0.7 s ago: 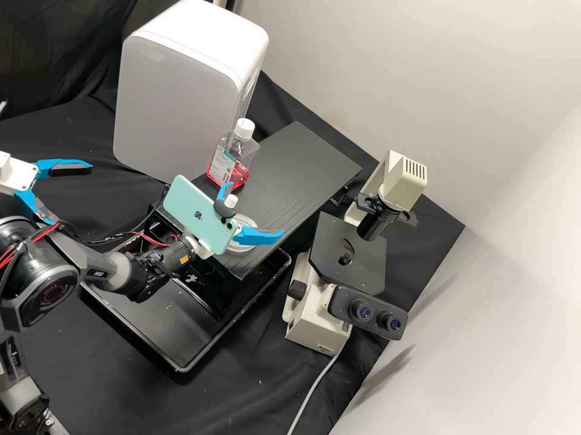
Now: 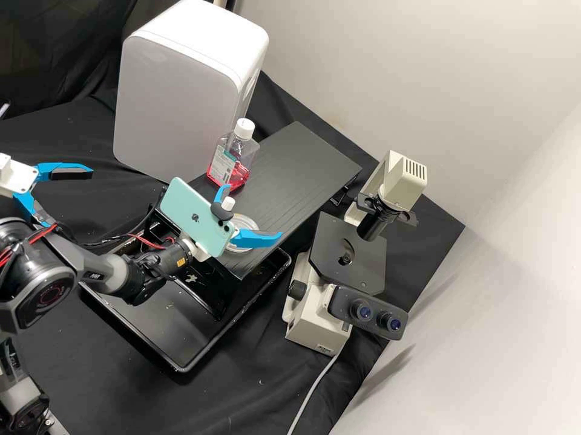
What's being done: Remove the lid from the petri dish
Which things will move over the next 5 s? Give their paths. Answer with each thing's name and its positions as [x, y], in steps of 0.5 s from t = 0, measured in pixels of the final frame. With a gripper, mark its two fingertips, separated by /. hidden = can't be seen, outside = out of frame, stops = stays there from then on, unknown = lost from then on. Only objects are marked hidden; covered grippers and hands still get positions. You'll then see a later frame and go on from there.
robot's right gripper: [277, 235]/[225, 187] [266, 239]/[212, 192] [269, 251]/[218, 203] [265, 243]/[228, 206] [265, 243]/[228, 205] [265, 242]/[228, 204] [269, 250]/[219, 199] [269, 250]/[219, 199] [268, 246]/[217, 195] [266, 248]/[215, 199] [262, 240]/[224, 204]

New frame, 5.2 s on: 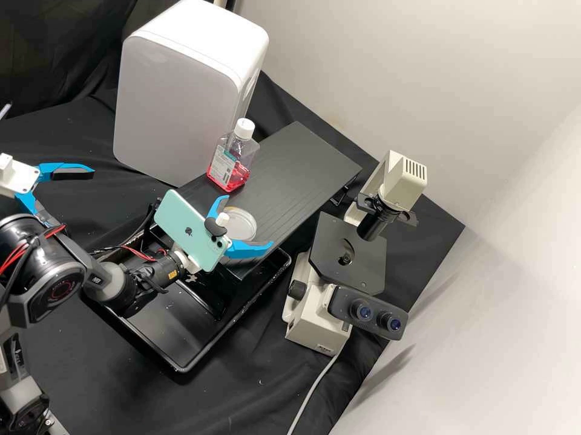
clear petri dish lid: [235, 225] [235, 225] [235, 225] [235, 225] [236, 226] [240, 227] [240, 227] [240, 227] [241, 220] [240, 218] [221, 207]
robot's right gripper: [270, 248]/[220, 197] [267, 245]/[216, 194] [266, 249]/[215, 200] [262, 240]/[224, 204] [262, 240]/[224, 204] [261, 240]/[223, 203] [263, 233]/[224, 194] [244, 215]/[201, 184] [236, 215]/[192, 187] [234, 212]/[190, 184] [240, 220]/[180, 182]

